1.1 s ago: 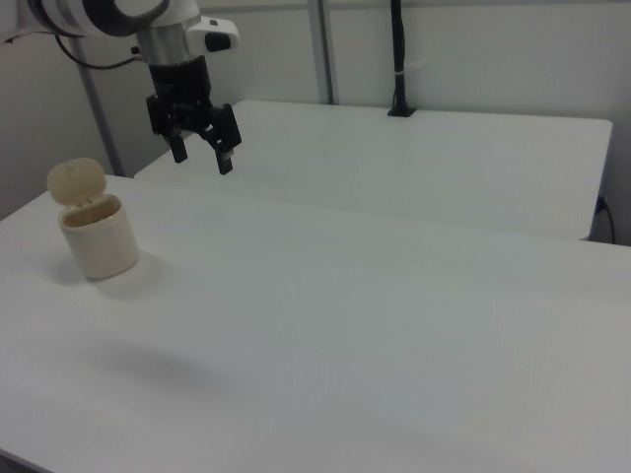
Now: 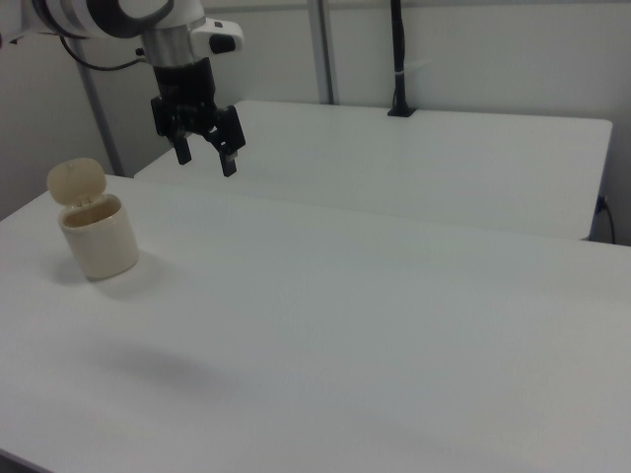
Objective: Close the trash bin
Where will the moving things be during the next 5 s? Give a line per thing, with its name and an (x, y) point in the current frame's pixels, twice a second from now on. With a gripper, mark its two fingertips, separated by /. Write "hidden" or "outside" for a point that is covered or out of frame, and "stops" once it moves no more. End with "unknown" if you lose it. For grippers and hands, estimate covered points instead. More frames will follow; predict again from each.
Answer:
gripper: (229, 174)/(188, 164) (229, 180)/(187, 170) (188, 179)/(139, 179) (133, 174)/(87, 183) (104, 169)/(98, 171) (82, 150)/(81, 150) (50, 139)/(49, 139) (51, 138)/(51, 139) (68, 150)/(67, 150) (70, 161)/(69, 161) (74, 182)/(73, 182)

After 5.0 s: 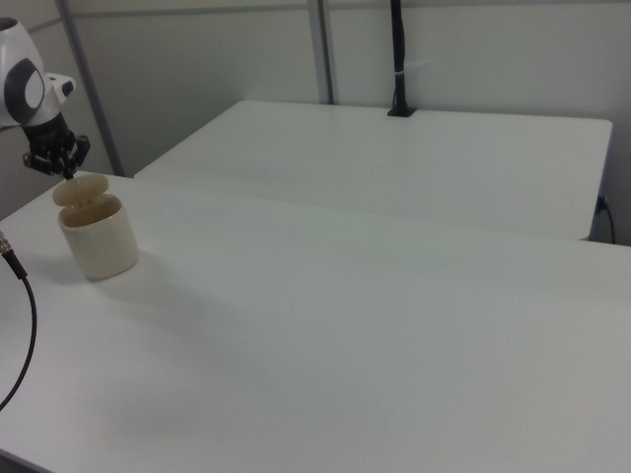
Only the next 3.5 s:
cream trash bin lid: (81, 189) (85, 197) (89, 205) stops
gripper: (74, 182)/(73, 182) (89, 198)/(89, 198) (95, 213)/(95, 213) (96, 215)/(95, 215) (90, 201)/(90, 201) (104, 179)/(102, 180) (171, 189)/(135, 186) (215, 199)/(177, 186)

